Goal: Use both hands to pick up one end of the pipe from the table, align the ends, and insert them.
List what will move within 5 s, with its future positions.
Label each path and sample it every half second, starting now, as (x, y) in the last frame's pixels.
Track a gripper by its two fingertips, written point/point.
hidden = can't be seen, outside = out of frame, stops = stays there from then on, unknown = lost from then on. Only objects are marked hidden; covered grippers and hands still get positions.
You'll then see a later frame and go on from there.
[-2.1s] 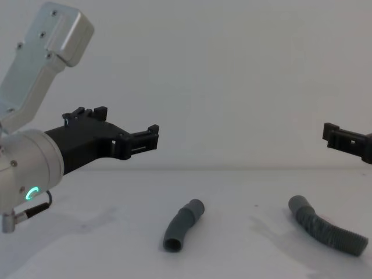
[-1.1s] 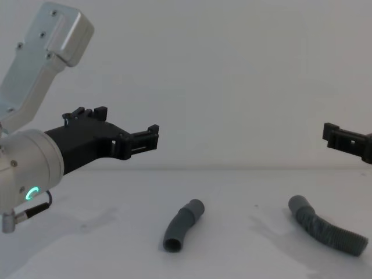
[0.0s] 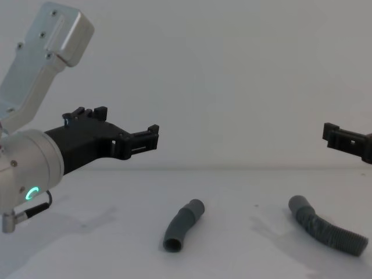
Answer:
left gripper: (153, 137)/(101, 116) (153, 137)/(101, 116) (153, 137)/(101, 116) (164, 142)/(113, 124) (182, 153)/(133, 142) (200, 171)/(150, 164) (207, 190)/(159, 182) (207, 204)/(159, 195) (206, 217)/(159, 205) (206, 220)/(159, 209) (202, 221)/(161, 210)
right gripper: (328, 134)/(371, 121) (328, 134)/(371, 121) (328, 134)/(371, 121) (329, 145)/(371, 132) (328, 163)/(371, 149) (323, 178)/(371, 164) (314, 196)/(364, 179) (311, 214)/(356, 196) (306, 230)/(350, 211) (300, 233)/(346, 215) (302, 232)/(341, 217)

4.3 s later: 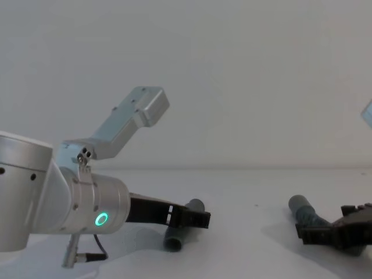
gray corrugated pipe with white connector: (184, 223) (184, 223) (181, 222) (176, 221) (175, 220) (180, 209) (190, 188) (201, 166) (209, 147) (214, 134) (213, 130)
gray corrugated pipe with socket: (324, 230) (324, 230) (324, 230) (325, 229) (324, 228) (329, 213) (338, 185) (349, 156) (351, 147) (346, 154) (352, 165)
left gripper: (206, 220)/(159, 208) (205, 221)/(159, 209) (197, 220)/(165, 211) (190, 218)/(173, 213) (188, 217)/(175, 213) (195, 209)/(182, 201) (207, 191)/(194, 179) (218, 171)/(208, 154) (224, 155)/(221, 133) (227, 145)/(229, 119) (226, 144)/(230, 116)
right gripper: (301, 234)/(347, 215) (299, 233)/(345, 216) (307, 231)/(336, 218) (318, 228)/(329, 219) (320, 228)/(327, 220) (324, 213)/(330, 203) (335, 187)/(340, 175) (349, 160)/(354, 145) (351, 150)/(357, 136) (343, 156)/(350, 142) (348, 167)/(353, 152)

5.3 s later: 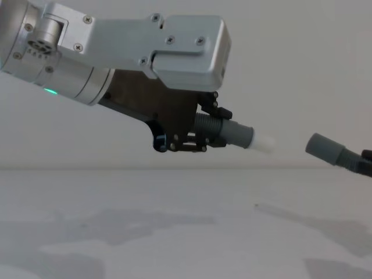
gray corrugated pipe with socket: (362, 166) (360, 178) (359, 190) (350, 184) (341, 178) (335, 174) (332, 170) (329, 167) (327, 162) (325, 157) (324, 152)
right gripper: (358, 169)/(364, 154) (358, 181)/(363, 166) (358, 194)/(363, 178) (349, 188)/(354, 172) (340, 181)/(344, 166) (333, 176)/(338, 161) (330, 173)/(335, 158) (327, 170)/(332, 154) (325, 164)/(329, 149) (322, 158)/(327, 142) (320, 151)/(324, 135)

